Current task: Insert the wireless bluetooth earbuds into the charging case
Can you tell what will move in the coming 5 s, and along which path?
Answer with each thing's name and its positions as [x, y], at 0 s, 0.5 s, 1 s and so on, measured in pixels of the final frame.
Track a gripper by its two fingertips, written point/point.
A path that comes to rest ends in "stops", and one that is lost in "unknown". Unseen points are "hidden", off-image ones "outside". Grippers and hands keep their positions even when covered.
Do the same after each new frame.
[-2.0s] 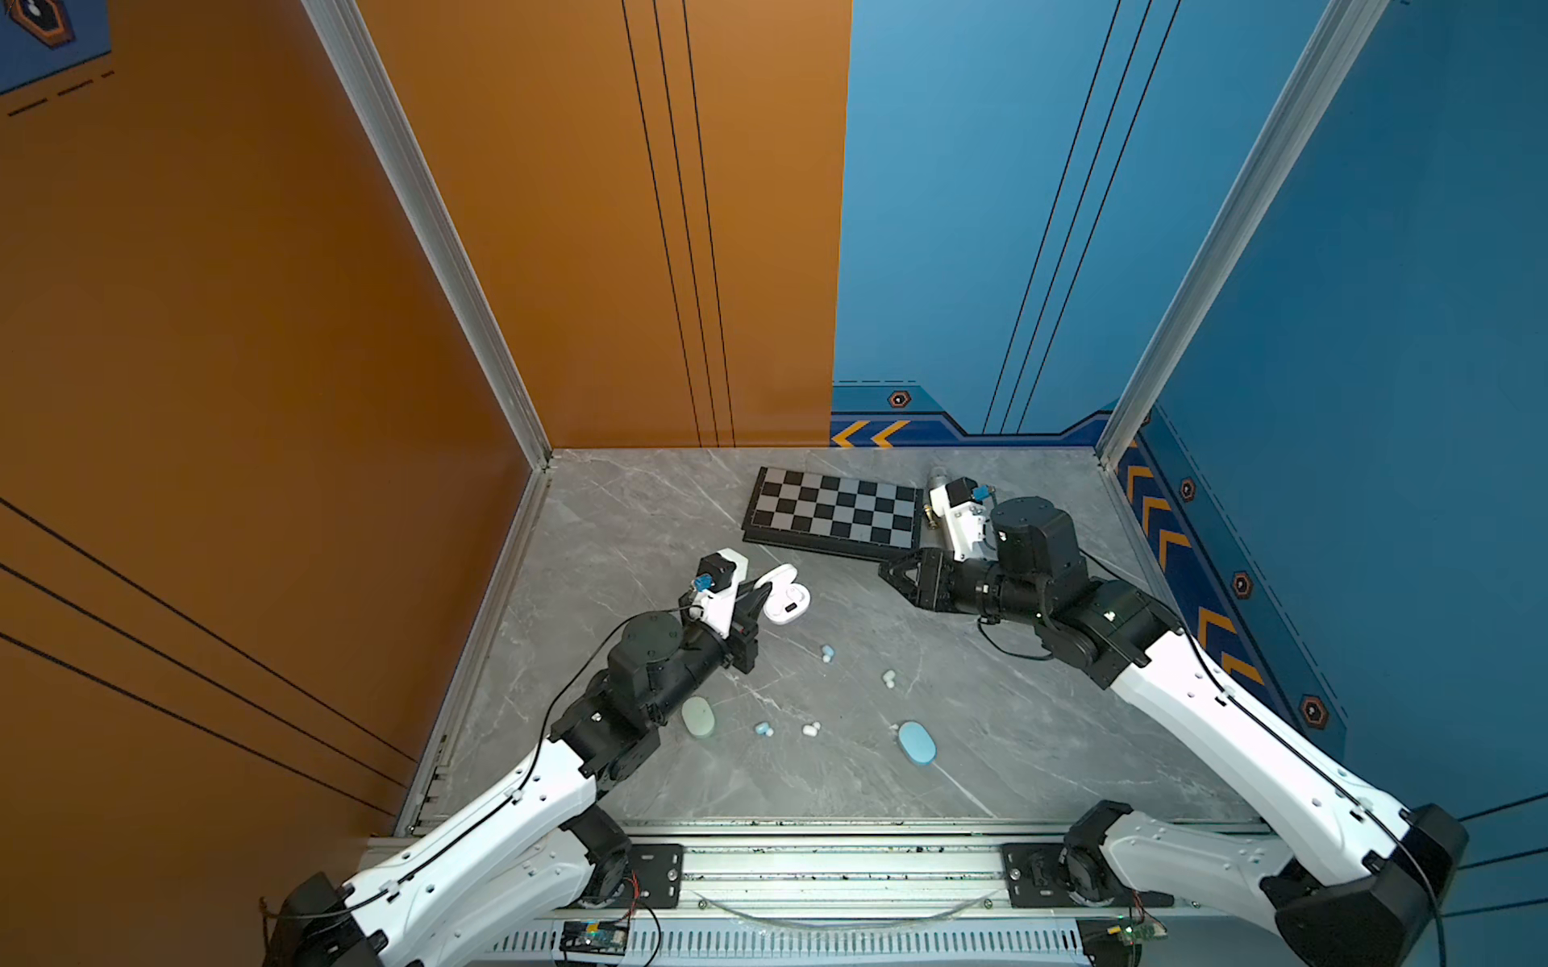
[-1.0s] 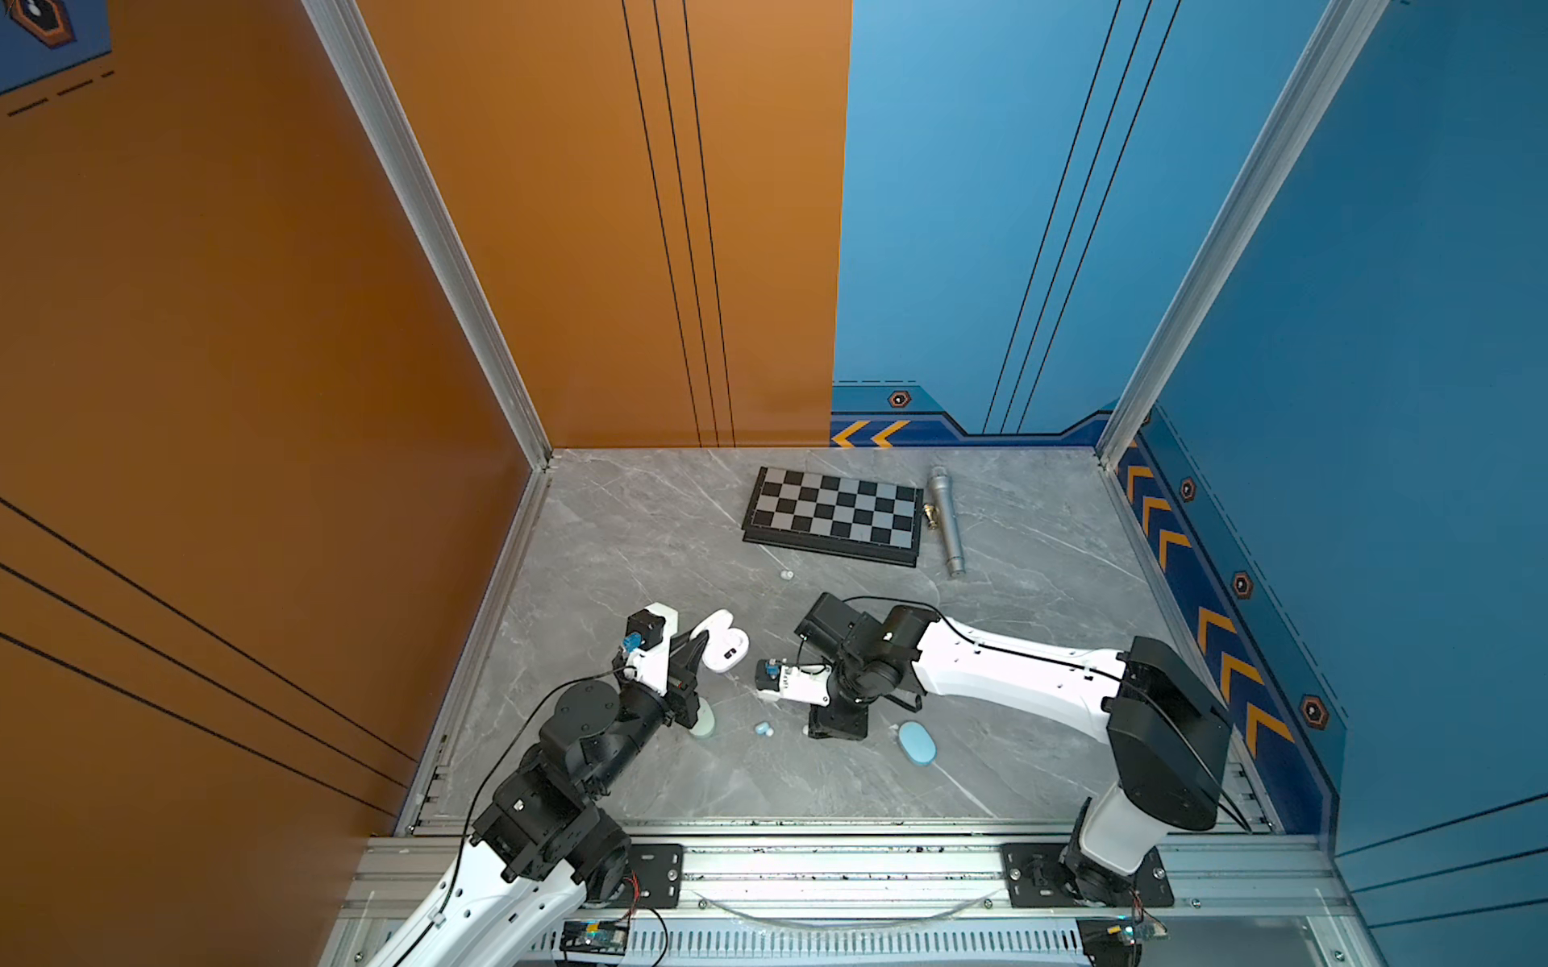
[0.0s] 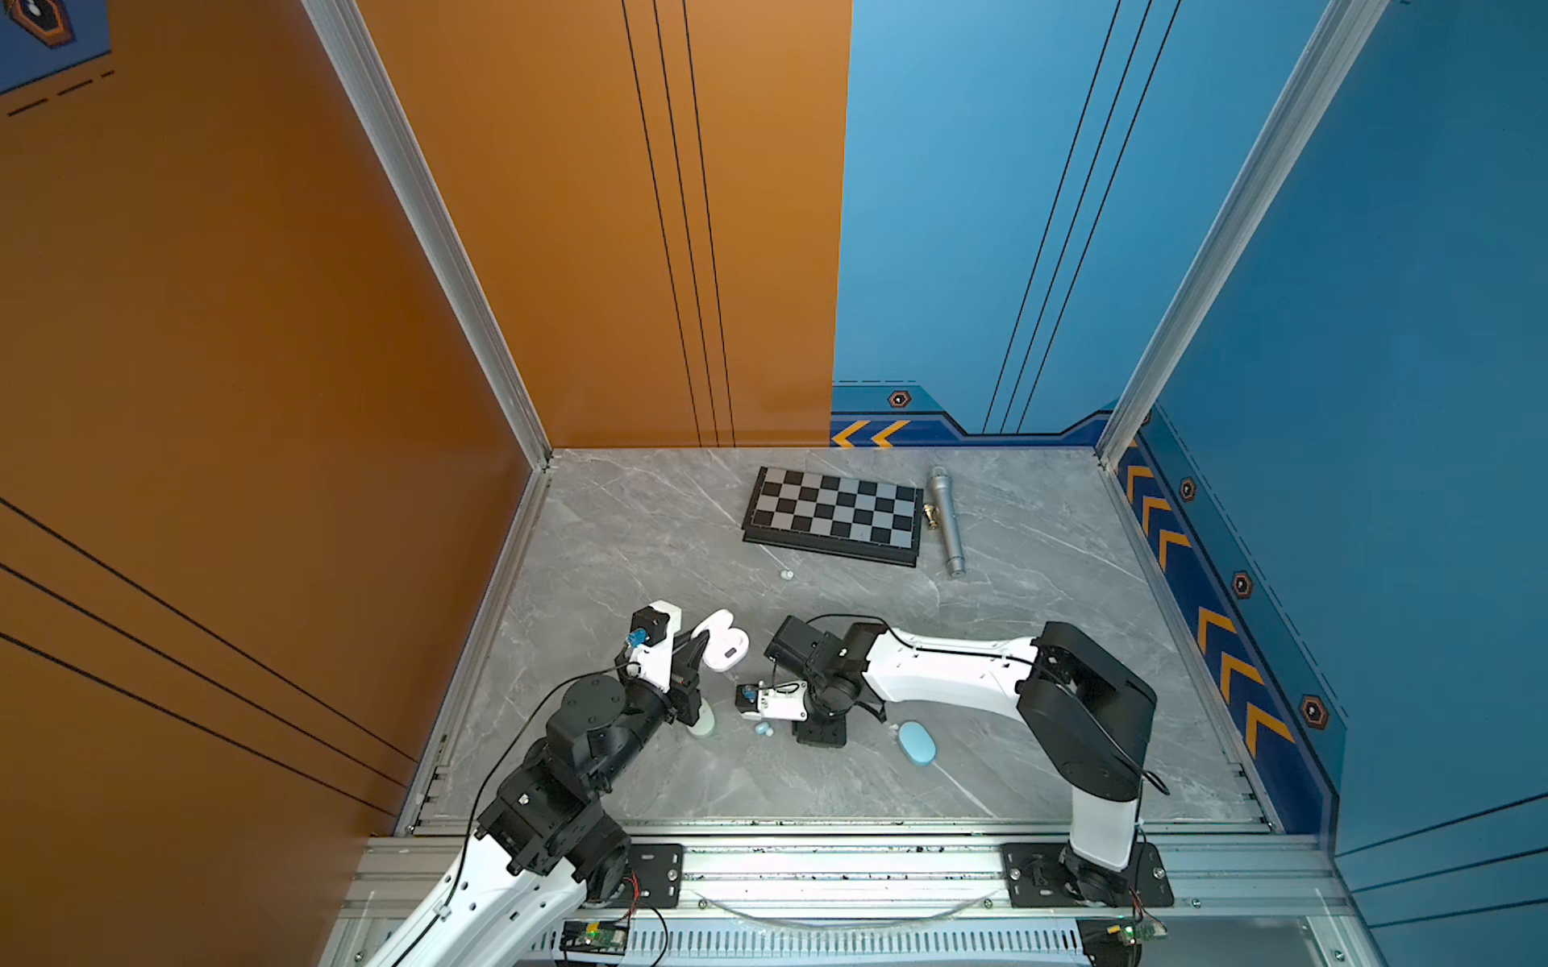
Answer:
white charging case: [721, 641] [721, 641] [721, 638] [747, 612] [767, 590] stops
robot's left gripper: [702, 631]/[707, 634] [702, 630]/[707, 632] [703, 629]/[708, 631] [722, 605]/[727, 607] [749, 582]/[754, 584] [762, 571]/[767, 574] [765, 563]/[769, 566] [764, 562]/[769, 565] [764, 562]/[769, 565] [764, 563]/[769, 566] [758, 573]/[763, 576]
robot's right gripper: [803, 736]/[803, 720] [804, 734]/[804, 719] [805, 731]/[806, 724] [809, 679]/[811, 674] [825, 626]/[828, 622] [797, 566]/[800, 563] [760, 574]/[764, 572] [766, 578]/[769, 577] [768, 577]/[774, 573] [766, 576]/[775, 570] [792, 543]/[803, 535]

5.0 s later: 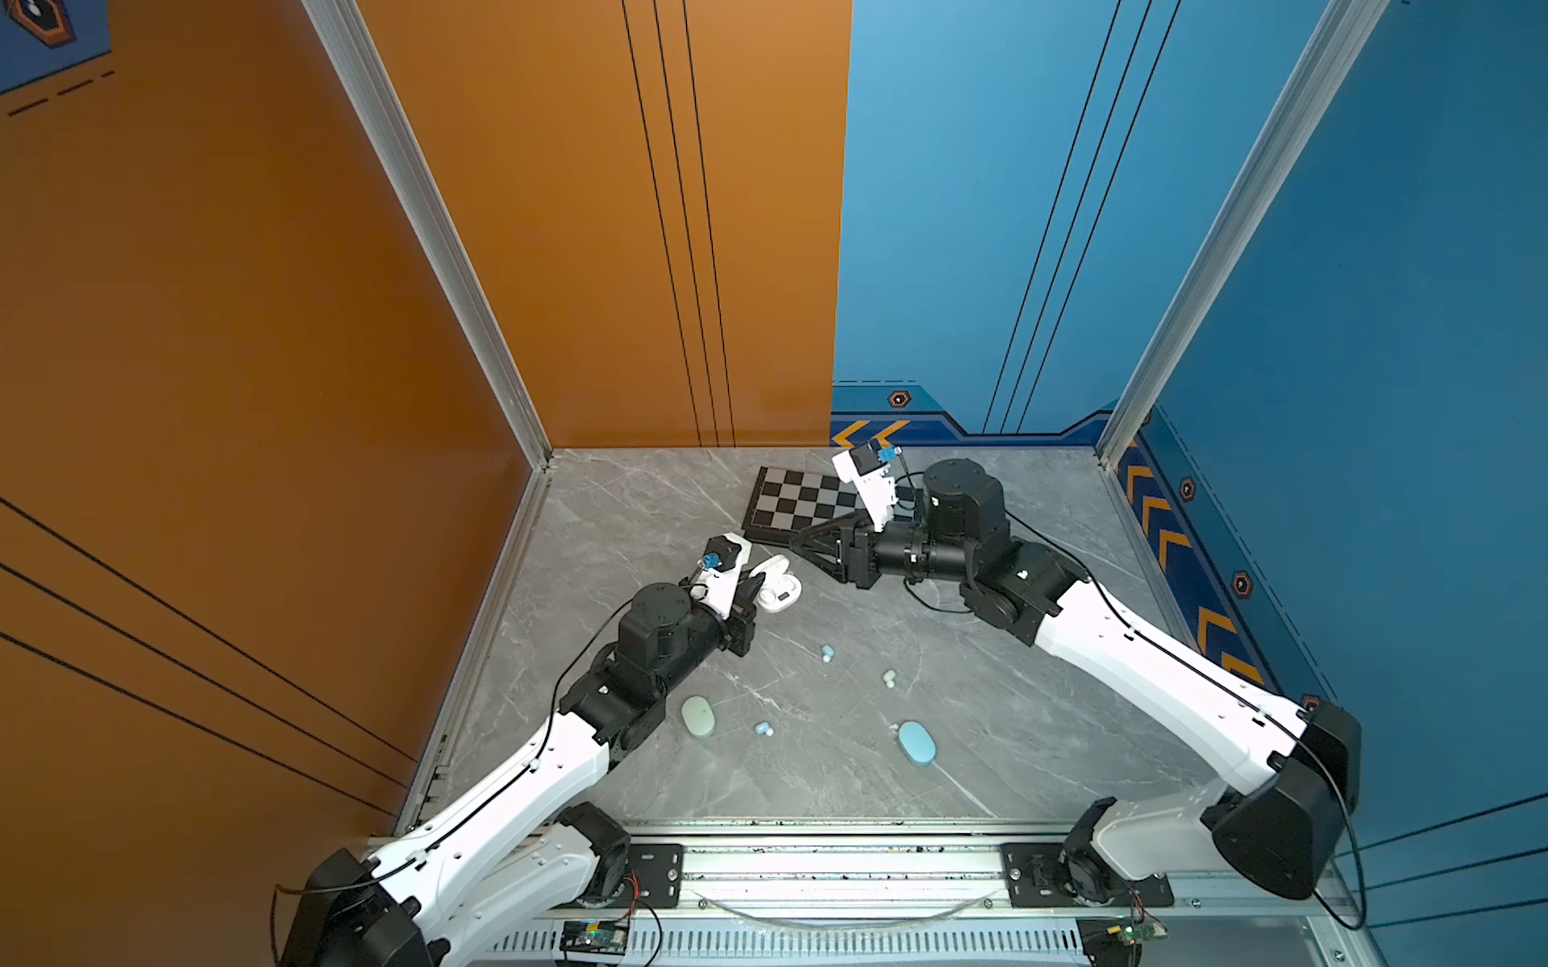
white charging case: [774, 585] [835, 598] [897, 611] [931, 624] [948, 638] [958, 647] [958, 651] [958, 653] hidden hidden hidden
white earbud: [779, 595] [839, 608] [900, 621] [934, 633] [950, 645] [960, 653] hidden hidden hidden hidden hidden
robot's left gripper: [758, 573]/[763, 576] [761, 571]/[766, 573] [861, 601]/[864, 605] [957, 613]/[960, 617] [948, 624]/[961, 639] [902, 561]/[941, 604] [802, 630]/[849, 679] [755, 616]/[814, 650] [747, 629]/[803, 661] stops
robot's right gripper: [792, 543]/[803, 535] [841, 546]/[859, 540] [949, 533]/[967, 547] [1004, 577]/[1019, 598] [1009, 585]/[1023, 607] [973, 589]/[1017, 612] [957, 626]/[1003, 636] [961, 649]/[1005, 652] [892, 717]/[930, 688] [906, 755]/[945, 725] [906, 759]/[932, 739]

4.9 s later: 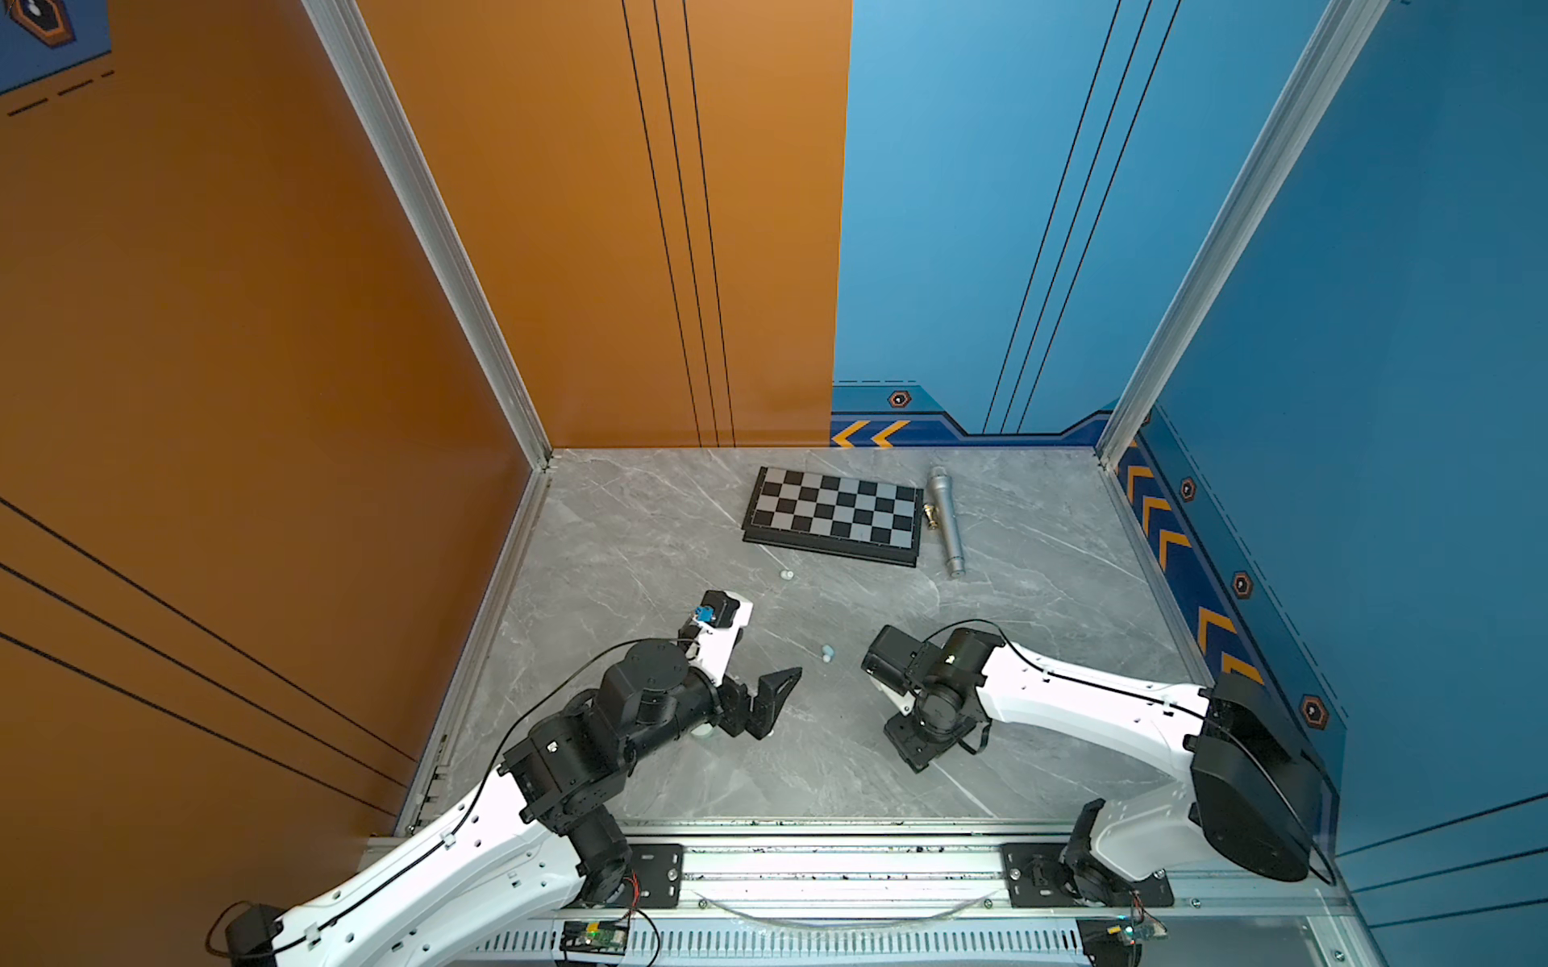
blue charging case: hidden hidden hidden [878, 701] [875, 707] [871, 712] [871, 711] [873, 701] [877, 697] [883, 685] [886, 667]
robot's left gripper: [743, 634]/[798, 671] [751, 635]/[807, 670] [748, 630]/[805, 667] [770, 639]/[812, 695] [827, 677]/[844, 733] [857, 692]/[868, 745] [867, 701]/[873, 732] [868, 694]/[875, 725] [871, 694]/[878, 724] [874, 677]/[883, 704] [875, 665]/[884, 693]
robot's right gripper: [905, 757]/[934, 734] [906, 763]/[931, 744] [902, 754]/[921, 739] [886, 721]/[892, 697] [885, 735]/[884, 709] [882, 733]/[880, 708] [880, 731]/[878, 706] [881, 723]/[881, 691] [880, 685]/[887, 646] [887, 670]/[897, 635] [894, 658]/[899, 644]

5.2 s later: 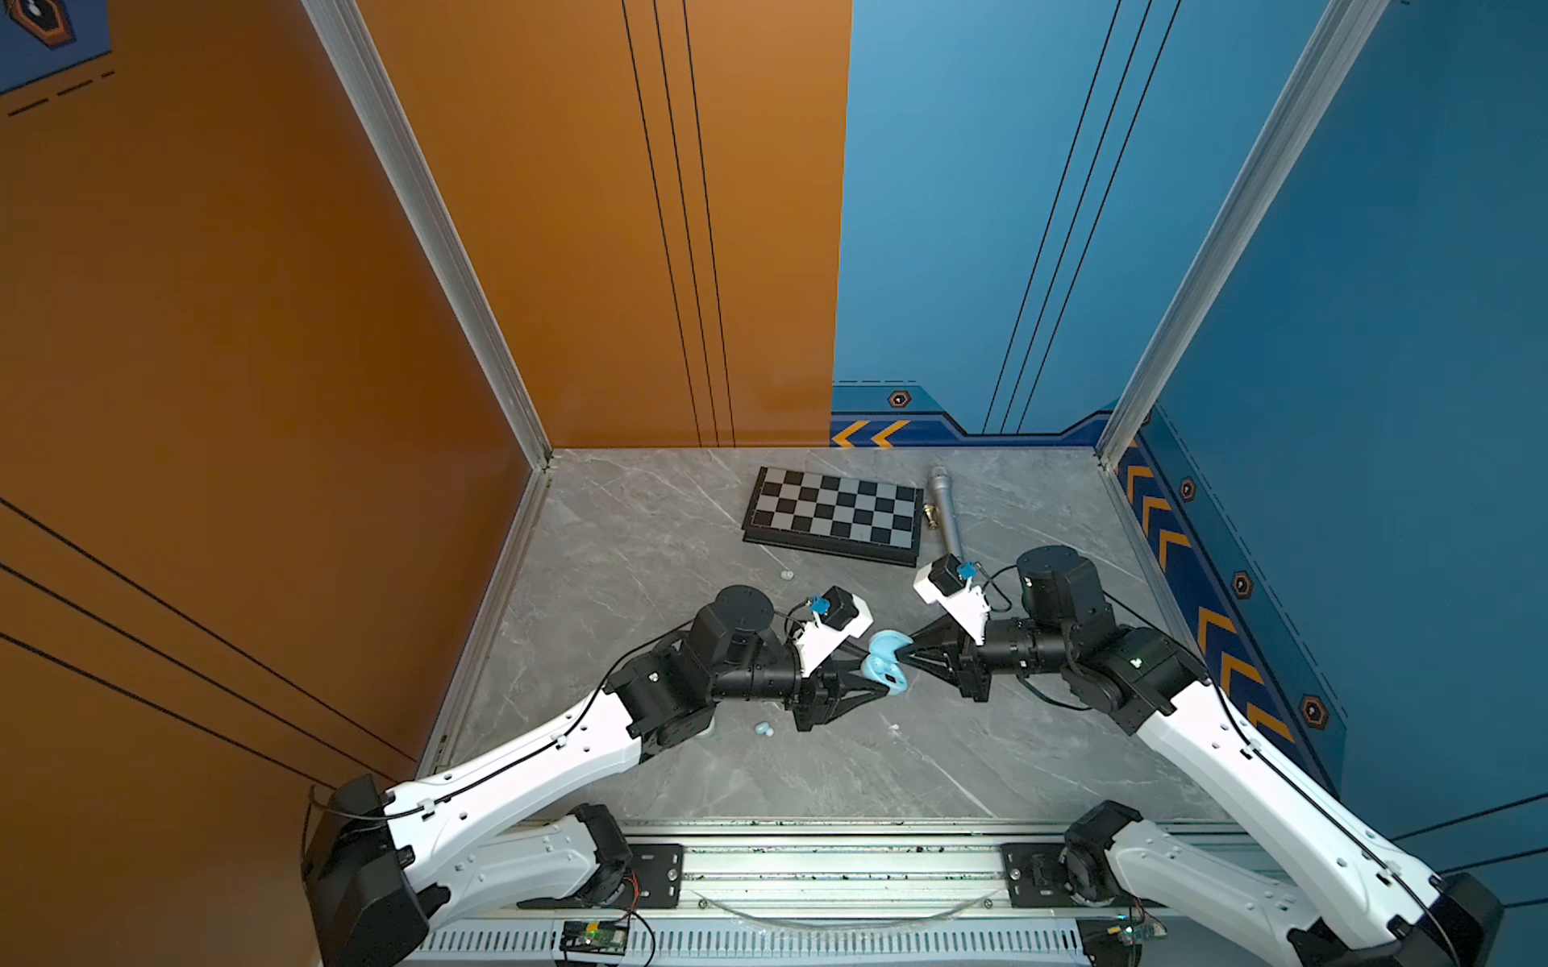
blue charging case: [888, 660] [893, 643] [889, 647] [884, 650] [880, 650] [834, 652] [761, 670] [744, 673] [752, 659] stops
robot's left gripper: [875, 662]/[885, 689] [868, 644]/[885, 684] [832, 601]/[860, 654] [858, 600]/[878, 638] [872, 626]/[874, 629] [829, 631]/[832, 635] [731, 657]/[735, 661] [716, 665]/[720, 666] [733, 646]/[737, 648] stops
robot's right gripper: [897, 653]/[899, 647] [907, 633]/[908, 630] [911, 623]/[913, 619] [896, 638]/[897, 634] [891, 637]/[893, 633] [893, 628]/[912, 595] [863, 612]/[884, 606] [829, 647]/[849, 641] [830, 647]/[847, 641] [817, 651]/[834, 643] [804, 646]/[820, 631]

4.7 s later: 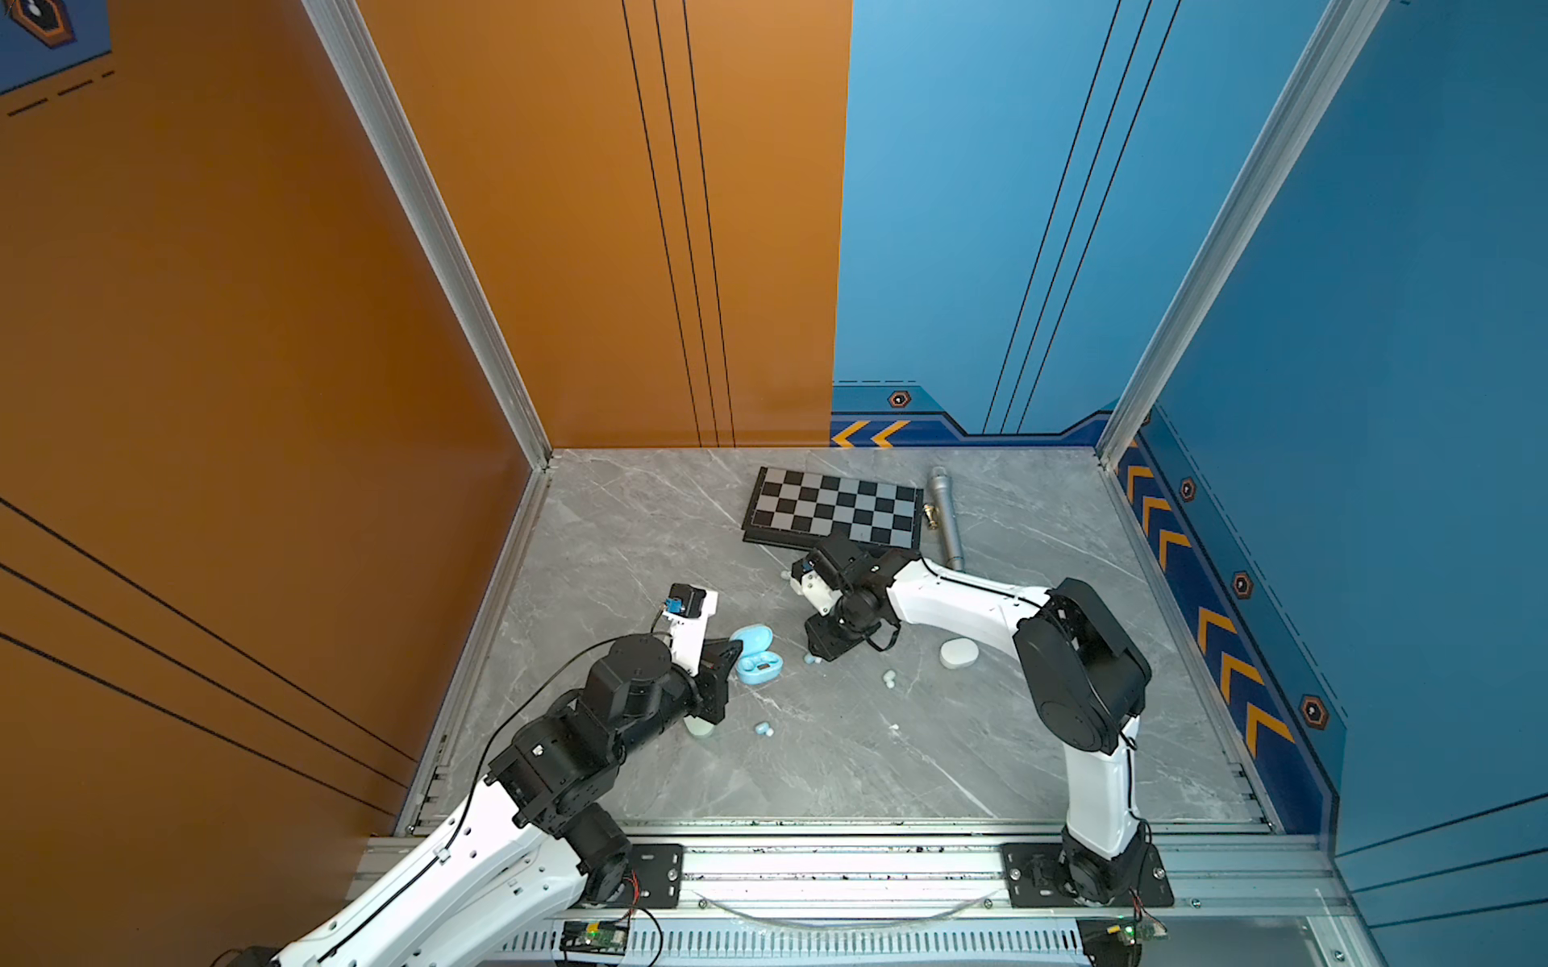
blue charging case: [757, 653] [755, 653] [757, 653] [757, 650] [771, 644] [789, 633] [808, 607] [818, 596] stops
blue earbud: [815, 658] hidden hidden hidden hidden [854, 602] [838, 605] hidden hidden hidden hidden
robot's left gripper: [735, 643]/[740, 645] [734, 643]/[738, 645] [735, 642]/[739, 643] [736, 640]/[740, 641] [738, 640]/[742, 642] [771, 621]/[776, 623] [794, 593]/[798, 595] [799, 585]/[803, 587] stops
robot's right gripper: [812, 651]/[829, 640] [808, 654]/[825, 638] [806, 663]/[823, 644] [812, 651]/[823, 641] [820, 646]/[825, 642] [850, 590]/[855, 588] [845, 590]/[851, 588] [821, 599]/[827, 598] [817, 593]/[822, 592] stops

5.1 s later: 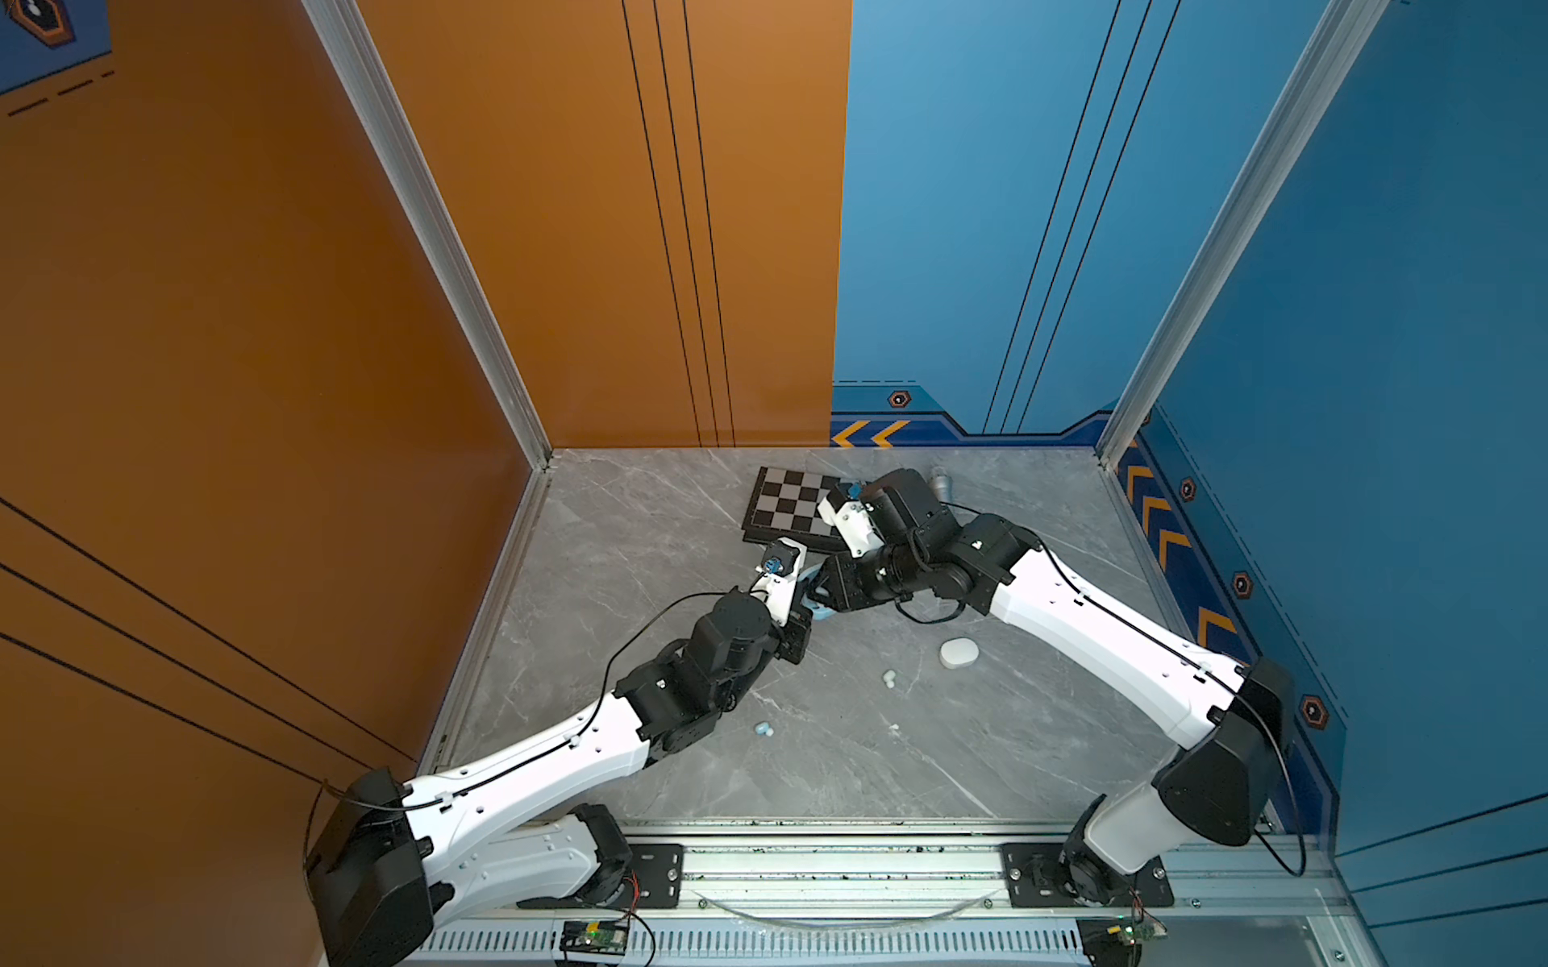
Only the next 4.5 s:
blue charging case: [820, 592] [820, 592] [820, 592] [820, 592] [820, 592] [813, 588] [752, 608] [695, 632] [691, 653] [693, 653]
robot's left gripper: [802, 579]/[807, 582] [801, 579]/[805, 581] [801, 579]/[805, 581] [801, 579]/[805, 581] [801, 579]/[805, 581] [797, 575]/[802, 577] [728, 576]/[733, 578] [671, 623]/[676, 625] [671, 642]/[675, 645] [672, 641]/[677, 644]
robot's right gripper: [808, 593]/[822, 590] [808, 591]/[821, 588] [807, 592]/[819, 590] [807, 592]/[819, 589] [806, 591]/[819, 589] [806, 592]/[819, 589] [823, 611]/[836, 602] [803, 702]/[804, 682] [759, 724]/[756, 703] [760, 722]/[755, 701]

